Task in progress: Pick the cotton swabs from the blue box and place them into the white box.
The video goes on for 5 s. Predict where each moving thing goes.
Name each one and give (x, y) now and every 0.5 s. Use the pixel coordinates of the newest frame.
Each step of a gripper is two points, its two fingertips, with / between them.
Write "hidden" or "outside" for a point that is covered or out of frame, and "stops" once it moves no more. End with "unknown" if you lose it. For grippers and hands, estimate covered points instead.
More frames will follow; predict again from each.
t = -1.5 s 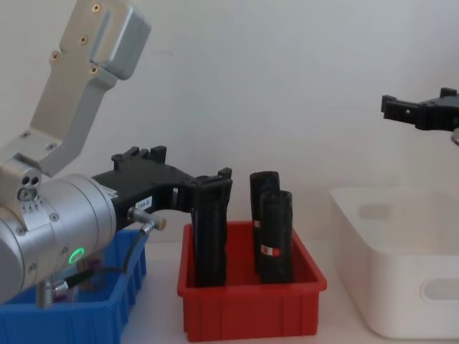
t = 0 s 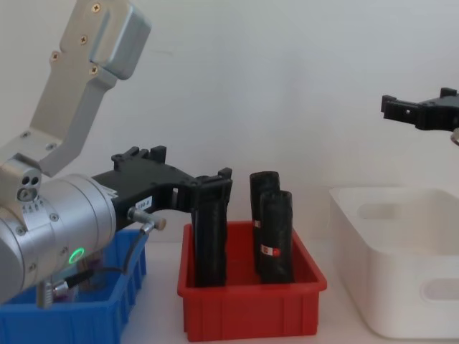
clear swab jar with teal lid: (58, 288) (58, 288) (58, 288) (58, 288) (58, 288) (58, 288) (58, 288) (59, 288) (62, 285) (67, 276) (71, 268)
left gripper: (159, 153)/(225, 176) (159, 153)/(225, 176) (158, 153)/(224, 176) (138, 155)/(204, 173) (103, 176)/(164, 192) (70, 203)/(130, 217) (37, 229)/(96, 243) (28, 248)/(83, 261) (30, 254)/(79, 266) (40, 245)/(82, 254) (49, 236)/(85, 242)

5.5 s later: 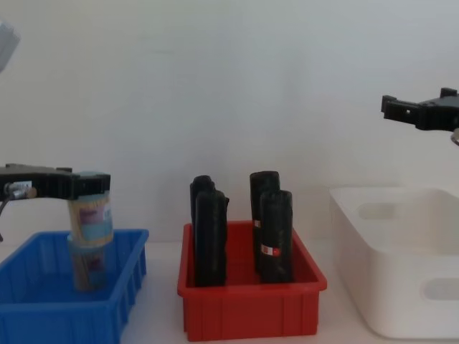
clear swab jar with teal lid: (90, 210) (137, 171) (188, 153) (214, 145) (220, 142) (223, 141) stops
left gripper: (70, 176)/(105, 182) (118, 131)/(151, 138) (173, 111)/(204, 115) (200, 101)/(230, 105) (207, 99)/(236, 102) (211, 97)/(240, 101) stops
right gripper: (387, 104)/(448, 95) (387, 104)/(448, 95) (387, 104)/(448, 95) (383, 105)/(442, 95) (354, 107)/(409, 95) (320, 109)/(368, 94) (282, 118)/(325, 100) (241, 138)/(276, 116) (240, 158)/(274, 135) (246, 154)/(281, 132) (240, 149)/(276, 126)

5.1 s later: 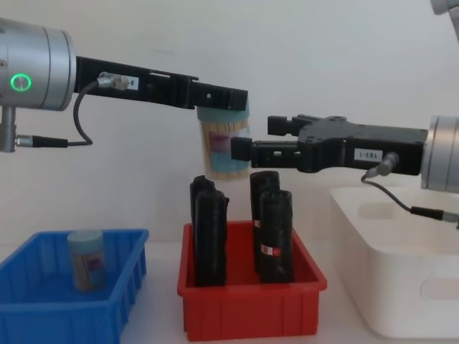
clear swab jar with teal lid: (225, 140) (225, 140) (225, 140) (227, 140) (232, 140) (247, 143) (290, 143) (345, 150) (401, 170) (417, 204) (422, 241)
left gripper: (213, 97)/(242, 100) (213, 97)/(242, 100) (213, 97)/(242, 100) (208, 96)/(243, 100) (199, 93)/(246, 100) (192, 91)/(248, 101) stops
right gripper: (238, 148)/(275, 125) (225, 148)/(262, 127) (212, 148)/(250, 128) (207, 146)/(242, 129) (210, 145)/(243, 130) (226, 149)/(257, 133) (270, 150)/(303, 136) (324, 156)/(359, 144) (380, 175)/(417, 166) (405, 185)/(438, 177) (424, 192)/(450, 184)

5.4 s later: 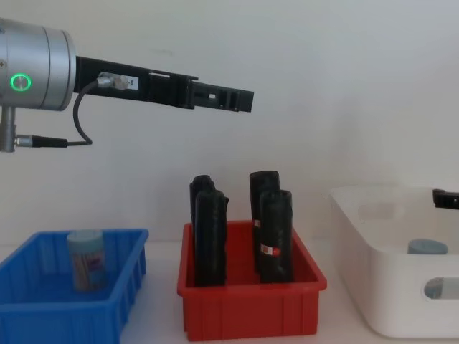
left gripper: (191, 91)/(248, 101) (186, 109)/(243, 124) (180, 126)/(238, 146) (169, 143)/(231, 165) (160, 154)/(226, 177) stops
right gripper: (438, 198)/(458, 190) (431, 200)/(458, 191) (423, 202)/(458, 191) (413, 200)/(458, 191) (402, 195)/(458, 186) (397, 191)/(458, 180) (397, 190)/(458, 179) (368, 199)/(427, 187) (329, 208)/(384, 193) (283, 220)/(335, 203) (264, 226)/(306, 209)

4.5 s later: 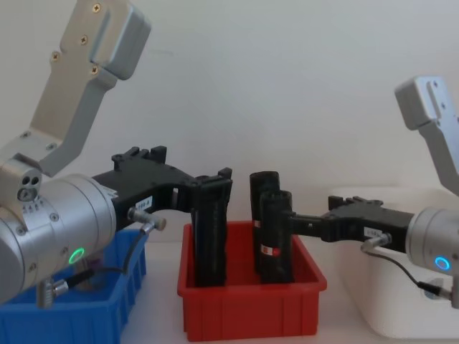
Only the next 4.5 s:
black bag roll with red label: (276, 239) (276, 239) (272, 238) (270, 217) (280, 170) (311, 142) (356, 146) hidden hidden hidden
right gripper: (283, 220)/(335, 203) (264, 226)/(306, 209) (257, 221)/(288, 209) (256, 194)/(284, 184) (269, 144)/(297, 135) (302, 118)/(329, 107) (346, 120)/(375, 109) (352, 127)/(391, 116) (358, 134)/(406, 124) (364, 142)/(422, 131)

